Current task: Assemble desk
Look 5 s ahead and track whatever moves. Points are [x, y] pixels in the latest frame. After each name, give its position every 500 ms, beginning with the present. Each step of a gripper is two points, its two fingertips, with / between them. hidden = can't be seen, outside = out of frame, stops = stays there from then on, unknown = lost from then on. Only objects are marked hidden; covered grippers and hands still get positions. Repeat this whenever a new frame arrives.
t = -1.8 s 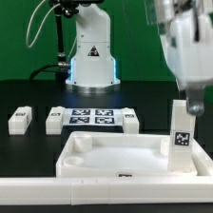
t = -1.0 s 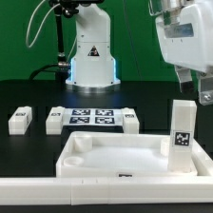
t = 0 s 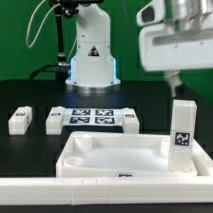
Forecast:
white desk leg with tags: [130, 121] [130, 121] [130, 121] [130, 121] [130, 121] [130, 121] [130, 121] [130, 121] [129, 121] [119, 103] [103, 86]
gripper: [187, 93]/outside [128, 114]/[162, 114] [125, 119]/[159, 117] [122, 119]/[155, 116] [120, 121]/[151, 118] [117, 122]/[148, 120] [114, 125]/[144, 125] [119, 126]/[138, 126] [122, 126]/[135, 126] [115, 106]/[129, 106] [108, 99]/[123, 99]

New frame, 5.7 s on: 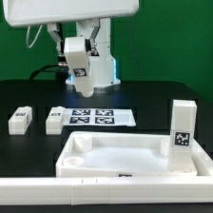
white desk leg with tags: [79, 66] [63, 71] [46, 67] [55, 79] [61, 87] [42, 91] [67, 107] [73, 118] [74, 124] [75, 127] [76, 129]
gripper: [67, 54]/[85, 52] [45, 49]/[65, 48] [33, 40]/[54, 42] [43, 55]/[63, 57] [55, 62]/[76, 64] [29, 65]/[49, 68] [56, 81]/[77, 82] [62, 95]/[82, 96] [63, 101]/[83, 102] [65, 106]/[85, 107] [57, 108]/[94, 109]

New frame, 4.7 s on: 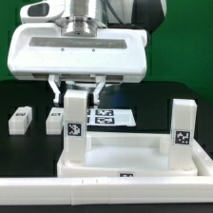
white desk leg with tags: [76, 128] [76, 130] [76, 130] [76, 130] [76, 130] [79, 131] [83, 133] [85, 134] [84, 134] stops
white square tabletop: [127, 156] [127, 156] [127, 156] [127, 156] [127, 156] [130, 157] [132, 158] [134, 159] stops
white desk leg with tags: [182, 136] [183, 136] [183, 136] [183, 136] [183, 136] [186, 136] [190, 136] [192, 137] stops
gripper: [65, 107]/[85, 107] [53, 108]/[98, 109] [53, 108]/[98, 110] [55, 112]/[100, 110] [54, 117]/[98, 112] [66, 117]/[86, 115] [67, 117]/[80, 117] [79, 116]/[81, 120] [74, 116]/[105, 116] [62, 118]/[107, 114] [73, 118]/[98, 116]

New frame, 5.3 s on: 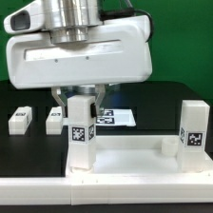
gripper: [73, 117]/[92, 117] [83, 117]/[90, 121] [76, 117]/[99, 121] [67, 120]/[108, 117] [63, 123]/[107, 117] [71, 121]/[92, 120] [85, 119]/[94, 123] [84, 119]/[96, 125] [67, 122]/[106, 121] [57, 126]/[103, 121] [69, 124]/[89, 123]

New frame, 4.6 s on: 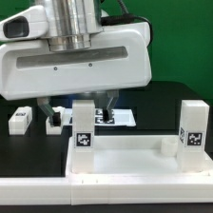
gripper: [59, 126]/[103, 121] [70, 124]/[89, 123] [75, 121]/[89, 124] [87, 120]/[87, 126] [87, 121]/[84, 127] [87, 121]/[81, 128] [98, 96]/[89, 106] [108, 85]/[102, 91] [124, 91]/[124, 100] [130, 97]/[133, 109] [121, 121]/[120, 132]

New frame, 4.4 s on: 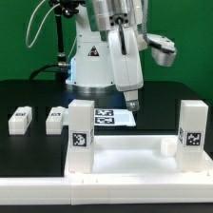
white desk leg with tags: [81, 137] [81, 137] [81, 137] [81, 137] [78, 136] [85, 136] [95, 136] [119, 132] [152, 125] [165, 123] [168, 116]
white square tabletop: [134, 160] [134, 160] [134, 160] [134, 160] [131, 159] [126, 156] [120, 154] [117, 149] [119, 146] [120, 148] [111, 150]
white desk leg with tags: [192, 137] [192, 137] [192, 137] [192, 137] [188, 137] [182, 130] [176, 122] [163, 109] [143, 98] [124, 100] hidden
gripper: [130, 97]/[133, 108] [121, 114]/[121, 124] [130, 135]/[132, 152] [131, 141]/[132, 146] [132, 142]/[132, 144] [132, 142]/[132, 144] [109, 135]/[111, 136] [92, 138]/[95, 138] [76, 144]/[80, 143] [76, 151]/[80, 150] [83, 158]/[86, 156]

